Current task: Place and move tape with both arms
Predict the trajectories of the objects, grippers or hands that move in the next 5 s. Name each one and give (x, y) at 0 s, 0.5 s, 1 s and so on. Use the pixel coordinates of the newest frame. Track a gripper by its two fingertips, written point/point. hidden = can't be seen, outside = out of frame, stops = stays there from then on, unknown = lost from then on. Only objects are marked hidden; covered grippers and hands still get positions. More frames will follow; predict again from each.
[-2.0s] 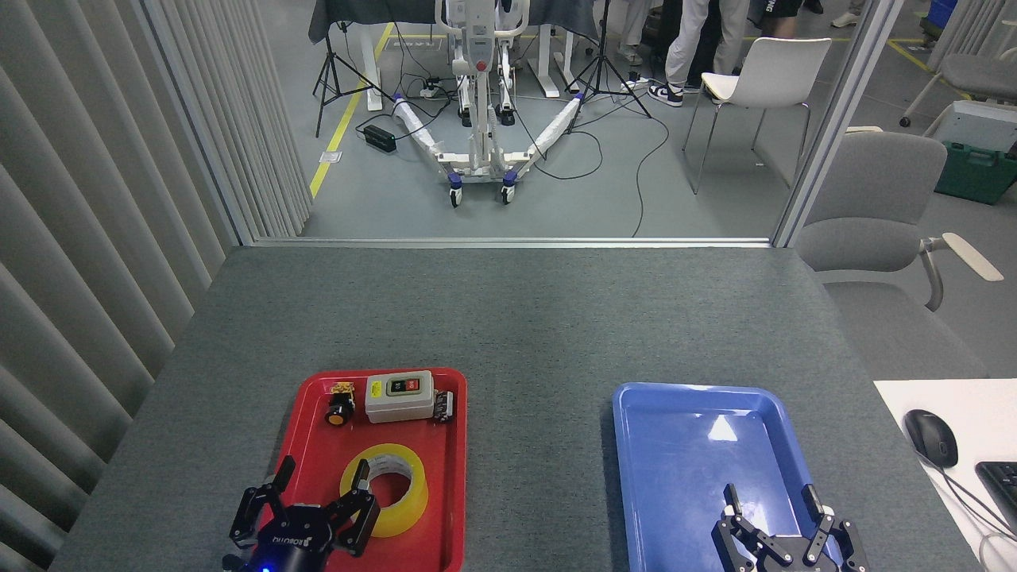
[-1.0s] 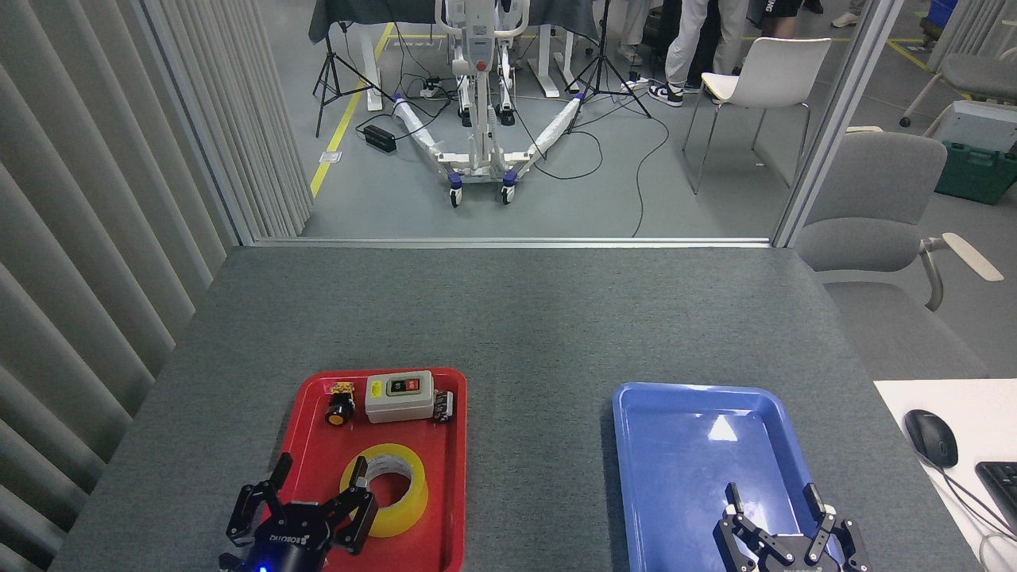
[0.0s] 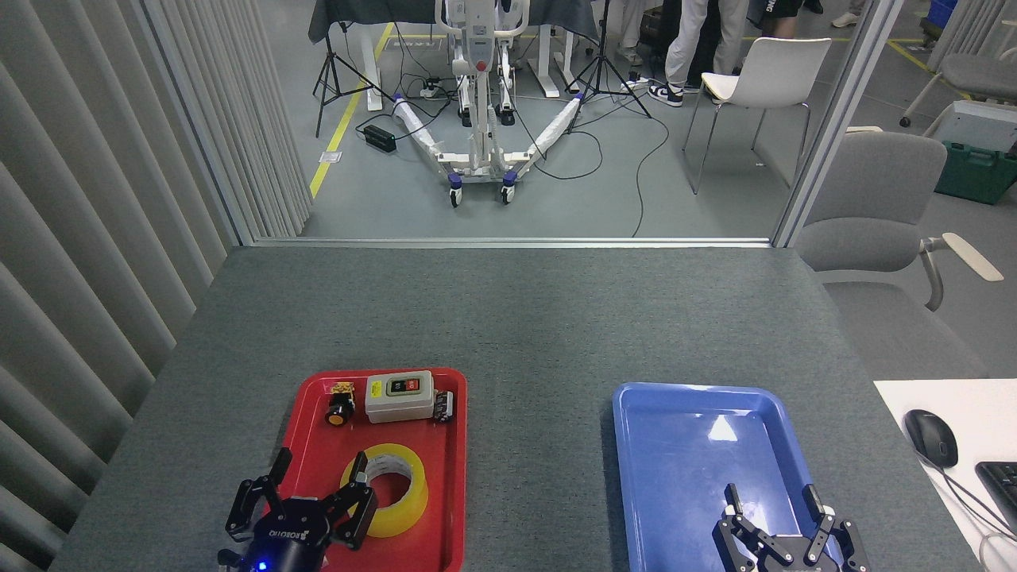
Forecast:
yellow tape roll: (385, 489) (385, 489) (385, 489) (385, 489) (385, 489) (385, 489) (385, 490) (387, 491) (439, 476) (542, 453) (603, 456)
robot's left gripper: (295, 446)/(364, 451) (296, 449)/(363, 455) (302, 450)/(358, 456) (335, 451)/(388, 465) (334, 452)/(384, 466) (342, 455)/(389, 470) (342, 473)/(374, 482) (365, 483)/(367, 484) (407, 451)/(407, 451) (531, 429)/(531, 429) (602, 446)/(602, 446)
robot's right gripper: (802, 485)/(730, 487) (804, 484)/(732, 486) (805, 484)/(733, 485) (806, 483)/(734, 485) (808, 483)/(736, 485) (810, 484)/(737, 485) (809, 485)/(737, 486) (810, 484)/(737, 486) (809, 484)/(737, 485) (807, 482)/(736, 485) (784, 483)/(729, 514)

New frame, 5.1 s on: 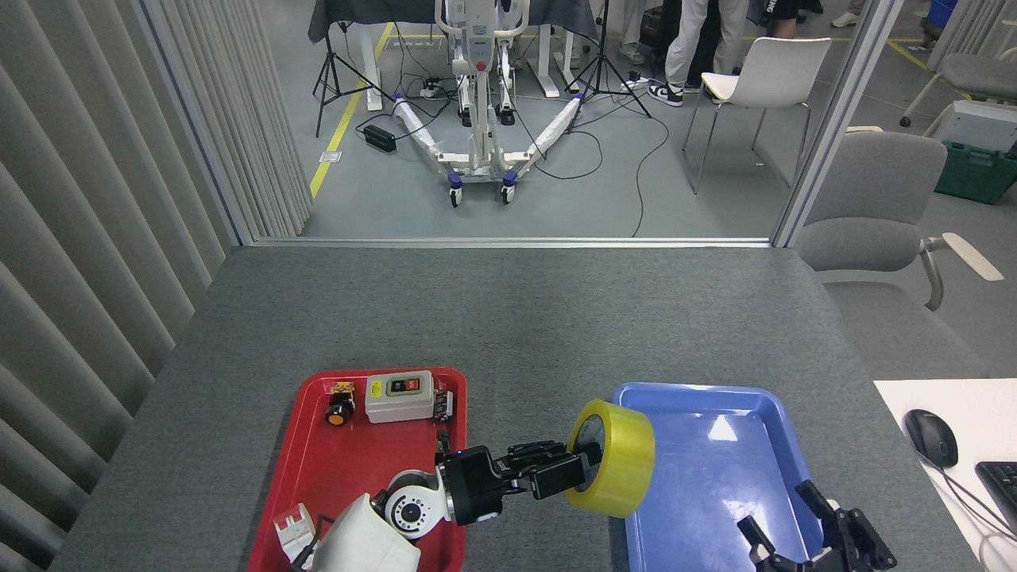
yellow tape roll: (610, 459) (654, 495) (669, 509) (674, 515) (678, 519) (693, 524) (747, 526) (758, 484) (772, 466) (754, 497) (739, 501)
robot's left gripper: (604, 447)/(604, 447) (647, 478)/(647, 478) (660, 494)/(660, 494) (668, 504)/(668, 504) (669, 505)/(669, 505) (651, 503)/(674, 525) (592, 447)/(612, 458) (408, 373)/(443, 381) (330, 393)/(392, 387) (344, 379)/(409, 382) (336, 417)/(399, 423)
robot's right gripper: (797, 484)/(745, 519) (793, 480)/(743, 521) (781, 513)/(732, 565) (743, 532)/outside (678, 535)/outside (663, 548)/(658, 555) (715, 546)/(715, 546) (713, 501)/(713, 501) (731, 471)/(728, 471) (718, 493)/(718, 493) (718, 500)/(681, 494)

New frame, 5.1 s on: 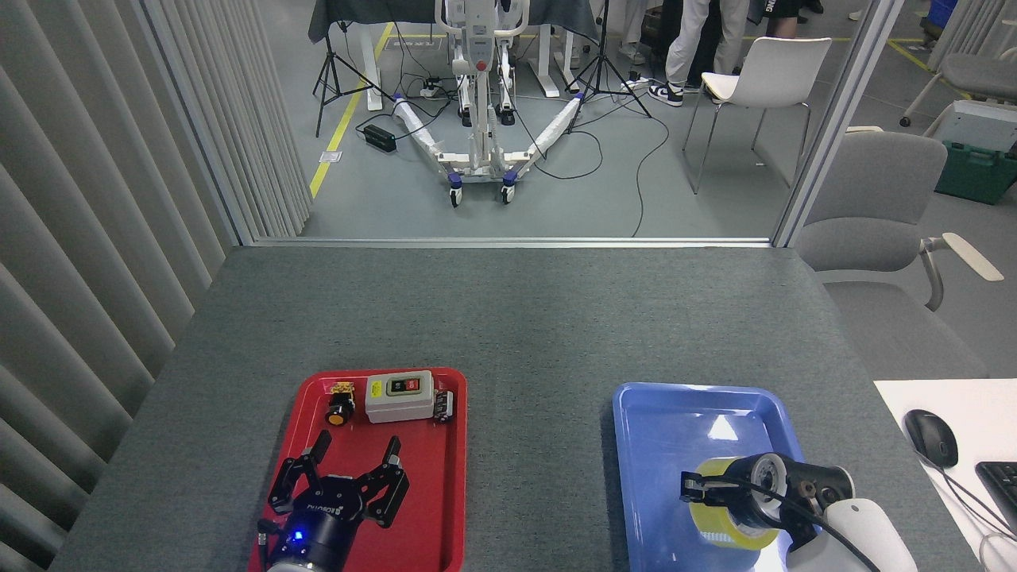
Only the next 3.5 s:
robot's left gripper: (335, 430)/(398, 436) (331, 434)/(395, 440) (331, 431)/(395, 437) (331, 432)/(394, 438) (323, 426)/(386, 430) (312, 423)/(374, 424) (267, 438)/(332, 437) (256, 448)/(322, 445)
robot's right gripper: (733, 501)/(675, 493) (740, 479)/(678, 470) (805, 433)/(741, 424) (815, 466)/(745, 460) (816, 470)/(747, 464) (815, 465)/(744, 460) stops

